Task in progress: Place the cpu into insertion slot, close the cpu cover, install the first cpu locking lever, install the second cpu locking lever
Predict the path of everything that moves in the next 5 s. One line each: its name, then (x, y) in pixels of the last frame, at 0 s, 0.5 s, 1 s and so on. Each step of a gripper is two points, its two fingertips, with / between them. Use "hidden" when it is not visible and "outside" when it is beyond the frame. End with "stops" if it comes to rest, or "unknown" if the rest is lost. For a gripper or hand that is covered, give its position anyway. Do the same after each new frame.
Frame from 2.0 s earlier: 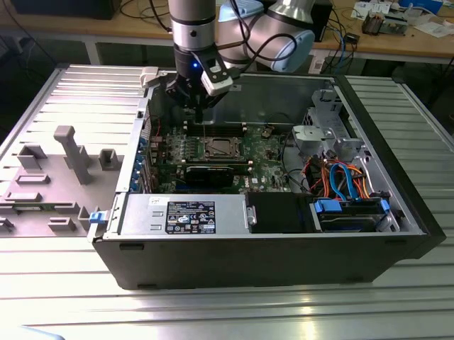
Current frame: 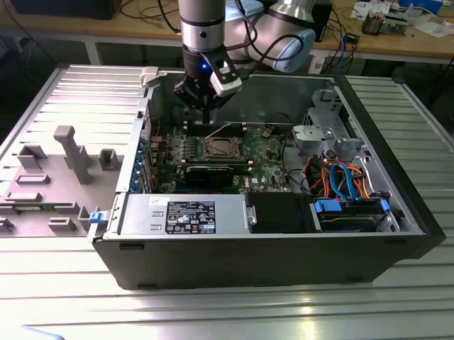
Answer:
gripper: (205, 125)/(205, 125) (207, 126)/(207, 126) (208, 126)/(208, 126) (208, 126)/(208, 126) (208, 126)/(208, 126) (209, 127)/(209, 127) (211, 128)/(211, 128) (212, 129)/(211, 129) (213, 129)/(213, 129) stops

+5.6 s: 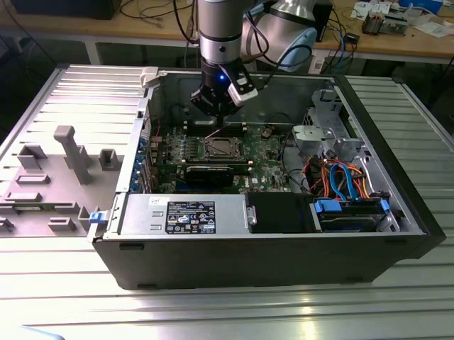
gripper: (218, 130)/(218, 130) (219, 130)/(219, 130) (221, 131)/(221, 131) (224, 132)/(223, 132) (226, 133)/(225, 133) (227, 134)/(226, 134) stops

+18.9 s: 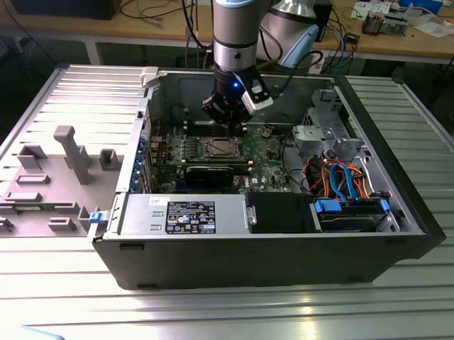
gripper: (230, 139)/(229, 139) (230, 139)/(230, 139) (230, 141)/(230, 141) (230, 145)/(230, 145) (230, 147)/(230, 147) (230, 146)/(230, 146) (230, 149)/(230, 149) (230, 152)/(230, 152) (230, 152)/(230, 152) (228, 152)/(228, 152) (223, 152)/(223, 152)

